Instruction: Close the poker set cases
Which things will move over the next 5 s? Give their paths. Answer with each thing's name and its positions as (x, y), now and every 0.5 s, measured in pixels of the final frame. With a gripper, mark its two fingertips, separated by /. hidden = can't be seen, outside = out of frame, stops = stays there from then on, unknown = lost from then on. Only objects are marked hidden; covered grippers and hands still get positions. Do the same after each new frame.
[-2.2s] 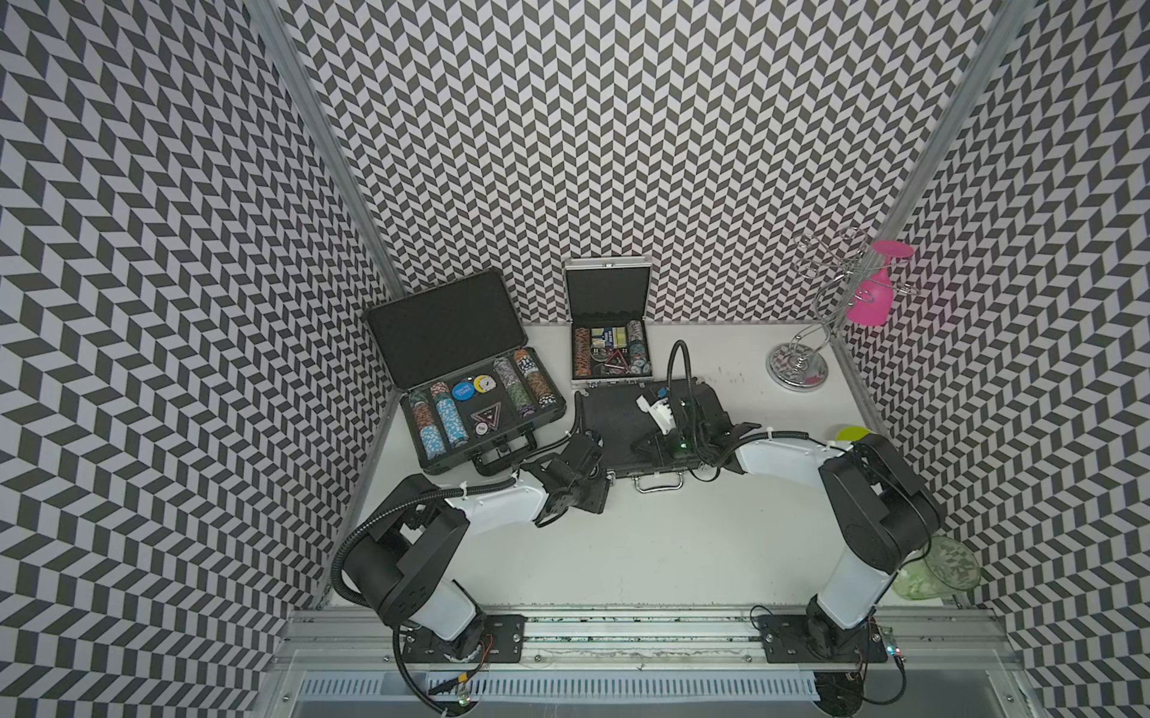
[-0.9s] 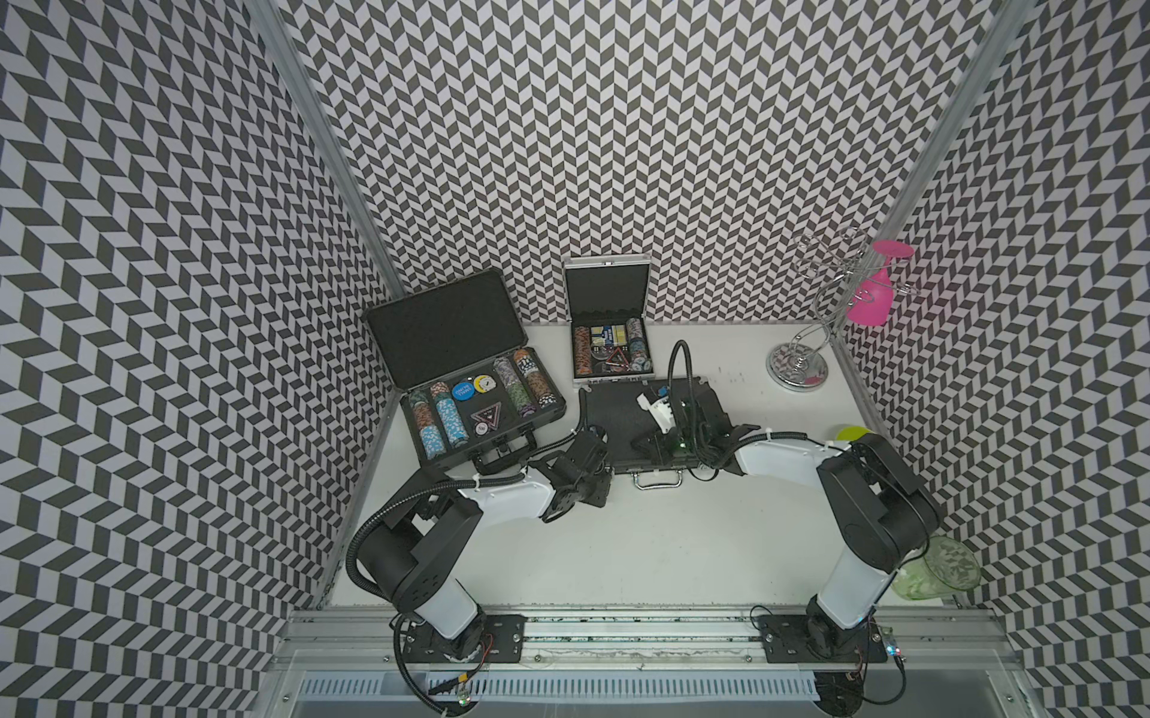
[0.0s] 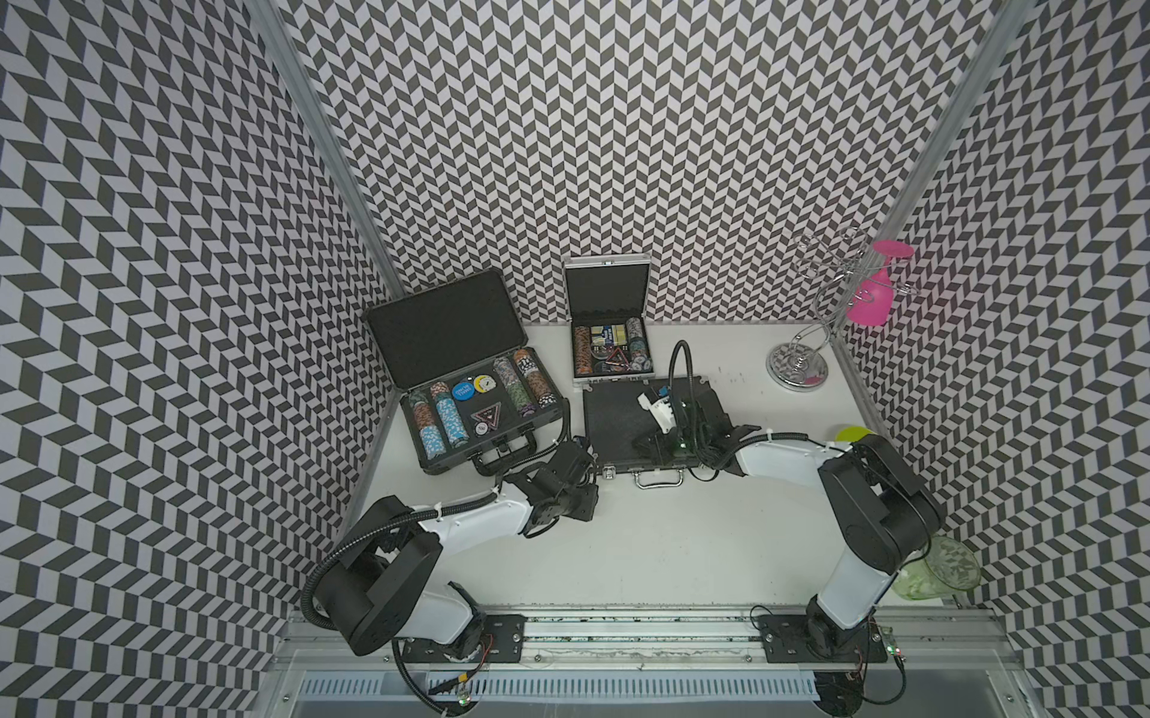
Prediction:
small silver poker case: (609, 323) (609, 323) (609, 323) (609, 323) (609, 323) (609, 324) (609, 324) (610, 330) (613, 346) stops
robot's left gripper: (575, 494)/(596, 499) (581, 480)/(606, 487) (581, 472)/(599, 476) (578, 486)/(600, 492) (585, 477)/(607, 482) (588, 477)/(603, 480) (595, 476)/(600, 477) (574, 482)/(591, 484) (576, 397)/(598, 400) (592, 363)/(614, 369) (604, 376)/(622, 386)
robot's right gripper: (636, 447)/(637, 446) (636, 447)/(637, 446) (637, 447)/(638, 446) (637, 447)/(638, 446) (637, 447)/(638, 446) (637, 447)/(638, 446) (636, 448)/(637, 447) (637, 448)/(638, 447) (641, 451)/(642, 450) (648, 455)/(650, 454) (672, 497)/(676, 496)

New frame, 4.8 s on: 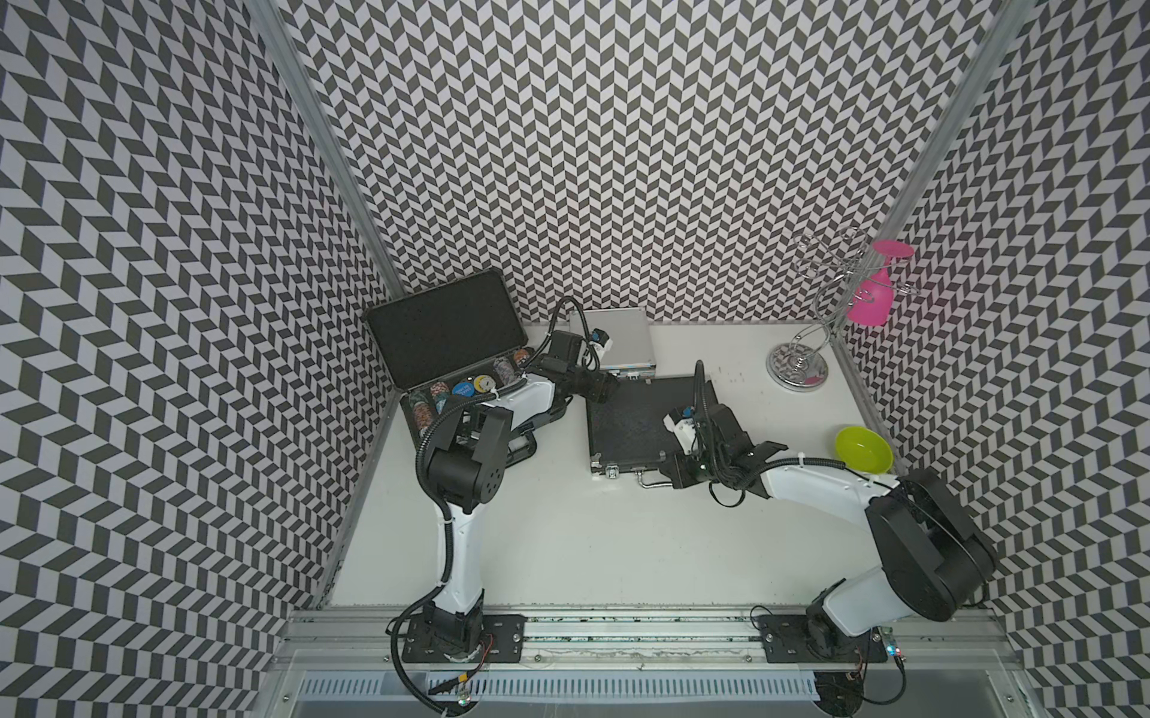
medium black poker case with silver trim: (654, 425) (656, 427) (660, 442) (662, 454) stops
robot's left gripper: (600, 375)/(620, 384) (607, 380)/(622, 390) (601, 405)/(616, 415) (597, 435)/(614, 444) stops
robot's right gripper: (659, 470)/(660, 469) (669, 496)/(676, 495) (668, 507)/(679, 506) (648, 535)/(669, 538) (631, 525)/(654, 535) (630, 522)/(652, 535) (629, 520)/(650, 534) (624, 521)/(644, 534) (629, 518)/(651, 532) (643, 501)/(667, 517) (640, 505)/(664, 522)

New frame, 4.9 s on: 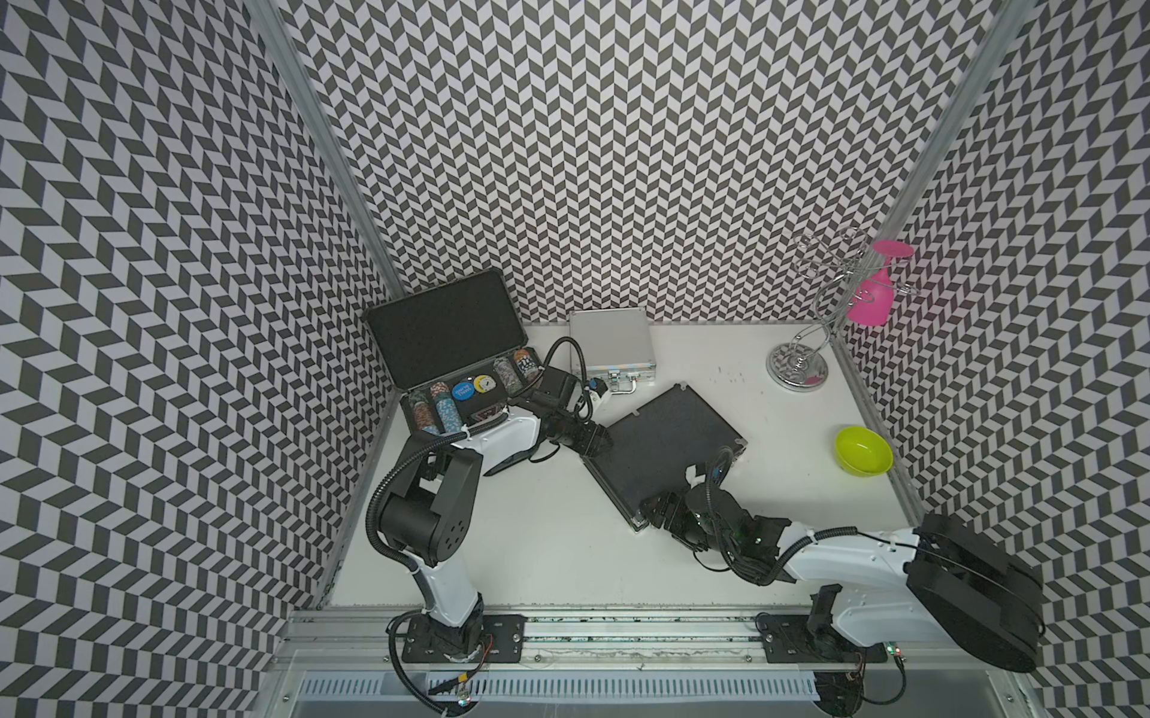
robot's left gripper: (597, 437)/(614, 446) (597, 437)/(614, 446) (597, 437)/(613, 445) (597, 436)/(614, 444) (589, 419)/(621, 433) (547, 361)/(589, 372) (554, 399)/(597, 400) (560, 431)/(603, 428) (556, 439)/(599, 434) (543, 436)/(585, 427) (538, 434)/(579, 424)
robot's right gripper: (641, 504)/(665, 521) (638, 508)/(660, 527) (638, 507)/(657, 526) (642, 504)/(662, 524) (694, 452)/(719, 470) (711, 437)/(740, 449) (714, 492)/(734, 502) (703, 489)/(717, 499) (691, 502)/(704, 513) (683, 498)/(693, 509) (678, 500)/(684, 507)

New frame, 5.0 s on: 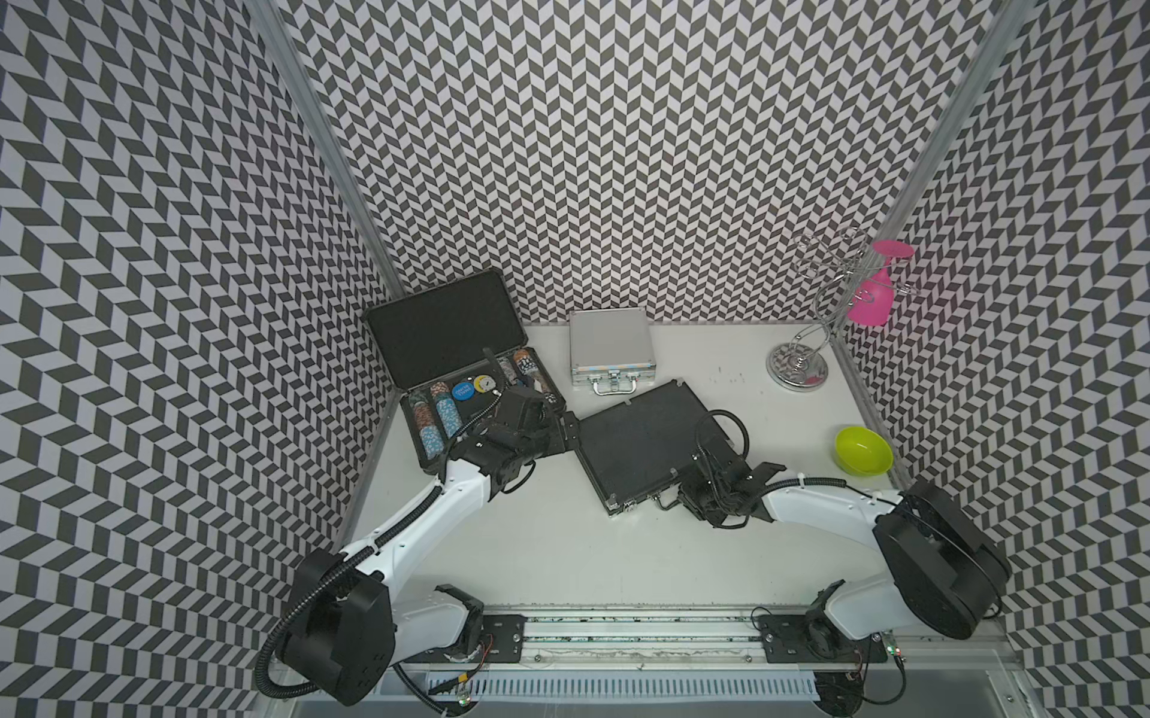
medium black poker case with silver trim: (652, 447) (652, 447) (652, 447) (651, 445) (647, 441) (645, 440) (645, 440) (647, 440) (650, 443) (662, 452) (693, 444)
robot's left gripper: (538, 434)/(579, 424) (543, 447)/(584, 438) (554, 462)/(596, 456) (549, 457)/(592, 452) (543, 454)/(586, 450) (545, 462)/(587, 457) (563, 472)/(601, 464) (575, 471)/(610, 463) (585, 467)/(617, 462) (590, 464)/(621, 459) (620, 446)/(652, 442)
robot's right gripper: (678, 500)/(684, 507) (689, 500)/(699, 510) (691, 483)/(709, 491) (692, 483)/(706, 488) (694, 476)/(700, 478) (706, 476)/(712, 478) (696, 373)/(728, 378) (690, 394)/(718, 395) (682, 411)/(702, 412) (695, 433)/(717, 436) (725, 426)/(749, 434)

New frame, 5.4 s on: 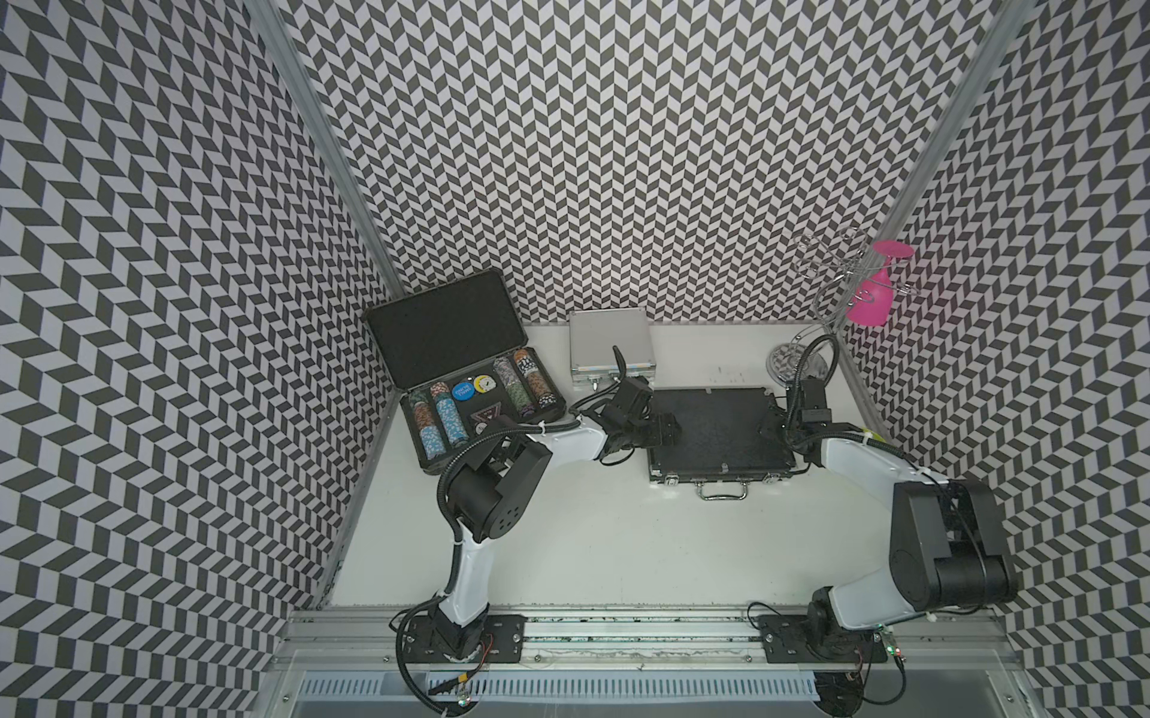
medium black poker case with silver trim: (719, 436) (731, 436) (728, 436) (728, 436) (728, 436) (728, 433) (728, 423) (730, 413) stops
robot's left gripper: (652, 437)/(685, 434) (664, 433)/(697, 431) (645, 422)/(679, 421) (578, 420)/(613, 412) (567, 420)/(602, 412) (563, 425)/(597, 418) (562, 429)/(597, 422) (561, 434)/(596, 427) (563, 439)/(598, 431) (558, 432)/(594, 424) (530, 409)/(567, 399)
robot's right gripper: (759, 421)/(784, 432) (770, 420)/(797, 433) (735, 421)/(762, 435) (706, 453)/(724, 480) (710, 460)/(725, 490) (717, 451)/(724, 477) (717, 438)/(721, 460) (720, 429)/(723, 450) (726, 422)/(729, 443) (729, 416)/(740, 441) (641, 375)/(662, 384)

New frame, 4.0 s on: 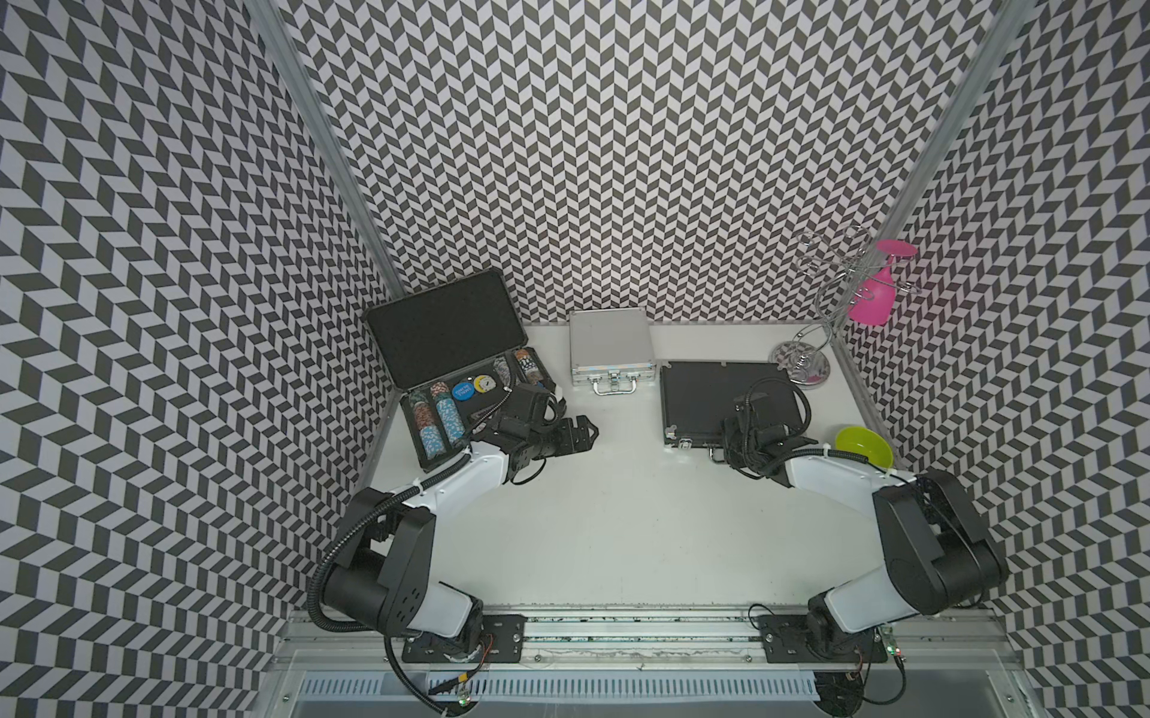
small silver poker case: (613, 348) (613, 348) (613, 348) (613, 348) (613, 348) (613, 348) (613, 351) (613, 369) (618, 396) (623, 428) (622, 439)
robot's left gripper: (563, 439)/(598, 431) (558, 432)/(594, 424) (530, 409)/(567, 399) (510, 413)/(548, 401) (510, 415)/(548, 403) (511, 419)/(548, 408) (511, 420)/(549, 408) (512, 421)/(549, 410) (512, 421)/(549, 410) (539, 428)/(578, 424) (553, 432)/(590, 431)
robot's right gripper: (726, 422)/(729, 443) (729, 416)/(740, 441) (641, 375)/(662, 384) (619, 388)/(640, 392) (628, 385)/(647, 390) (625, 383)/(643, 387) (628, 387)/(633, 388) (629, 412)/(633, 412) (638, 442)/(642, 442) (649, 483)/(653, 483) (637, 500)/(654, 498)

